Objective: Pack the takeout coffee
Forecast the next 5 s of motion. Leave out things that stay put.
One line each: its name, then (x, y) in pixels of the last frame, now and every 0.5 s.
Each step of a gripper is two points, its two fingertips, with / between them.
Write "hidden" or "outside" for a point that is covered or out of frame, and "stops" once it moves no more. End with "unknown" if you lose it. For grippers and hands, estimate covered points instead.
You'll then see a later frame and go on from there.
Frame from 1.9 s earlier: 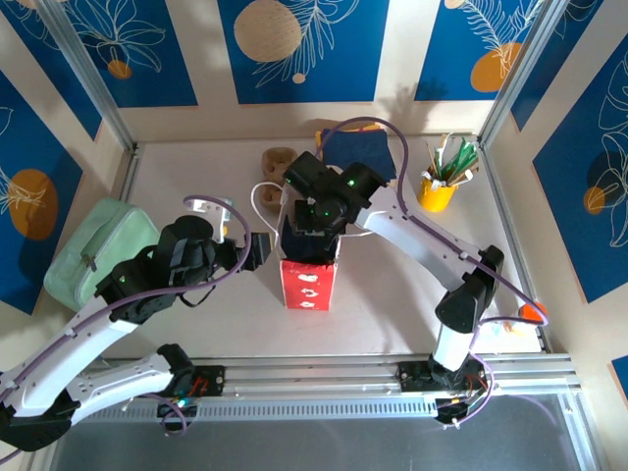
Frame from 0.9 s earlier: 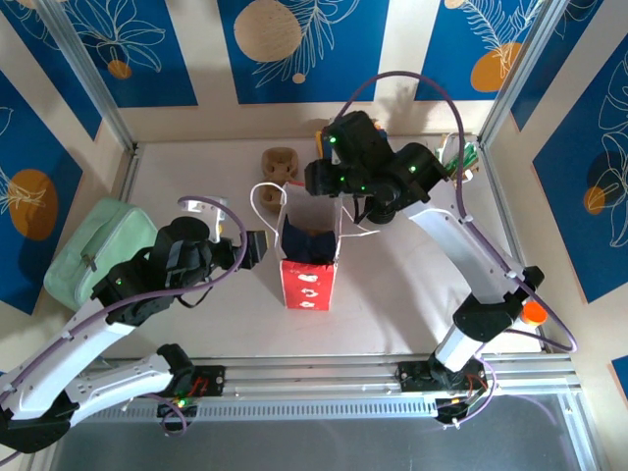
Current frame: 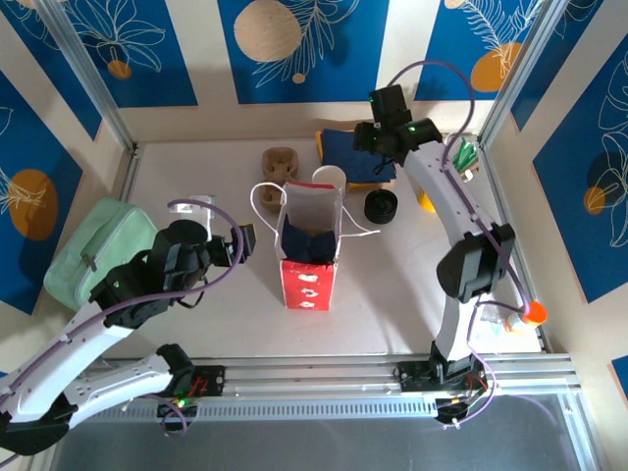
navy blue napkin: (357, 156) (357, 156) (357, 156) (357, 156) (357, 155) (357, 154) (358, 153) (360, 151) (362, 149) (369, 142) (381, 120)
robot's left gripper: (204, 223)/(246, 224) (209, 225)/(250, 227) (215, 224)/(256, 228) stops
robot's right gripper: (363, 140)/(386, 143) (369, 147)/(391, 151) (355, 147)/(378, 150) (349, 156)/(373, 158) (349, 161)/(373, 162) (353, 161)/(370, 162) (355, 161)/(366, 162) (355, 160)/(362, 161) (355, 160)/(360, 161) (365, 148)/(367, 148) (389, 125)/(390, 125)

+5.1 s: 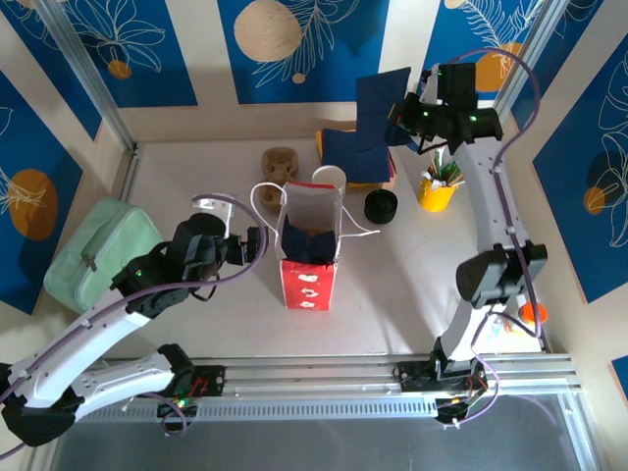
navy blue napkin: (385, 112) (353, 135) (307, 172) (288, 196) (291, 206) (295, 223) (299, 226) (303, 228) stops
robot's right gripper: (393, 116)/(394, 117) (365, 139)/(365, 139) (322, 176)/(322, 176) (305, 197)/(305, 197) (305, 210)/(305, 211) (308, 223)/(309, 223) (305, 225)/(305, 225) (312, 235)/(312, 235) (314, 241)/(315, 241) (305, 233)/(317, 233) (302, 215)/(315, 215)

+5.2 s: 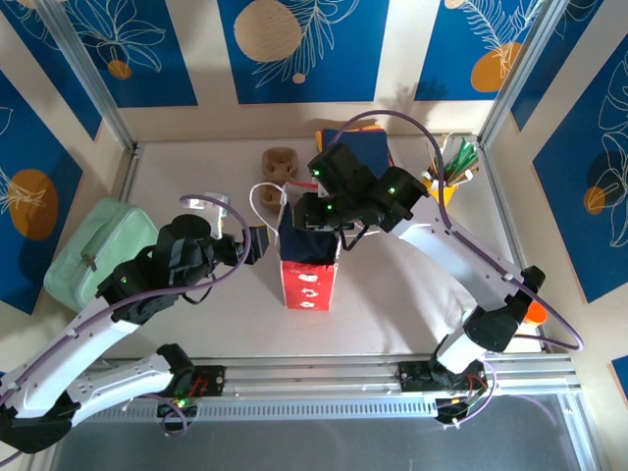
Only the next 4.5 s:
robot's left gripper: (222, 221)/(262, 226) (222, 221)/(261, 226) (223, 221)/(263, 226) (223, 221)/(263, 226) (214, 216)/(255, 220) (180, 219)/(223, 217) (168, 240)/(208, 236) (163, 251)/(200, 248) (177, 237)/(212, 235) (179, 221)/(214, 221)
robot's right gripper: (300, 219)/(312, 219) (300, 245)/(312, 244) (303, 248)/(314, 248) (300, 242)/(312, 241) (302, 212)/(318, 210) (372, 201)/(396, 201) (413, 226)/(446, 234) (414, 229)/(447, 238) (397, 224)/(428, 224) (398, 221)/(430, 221)

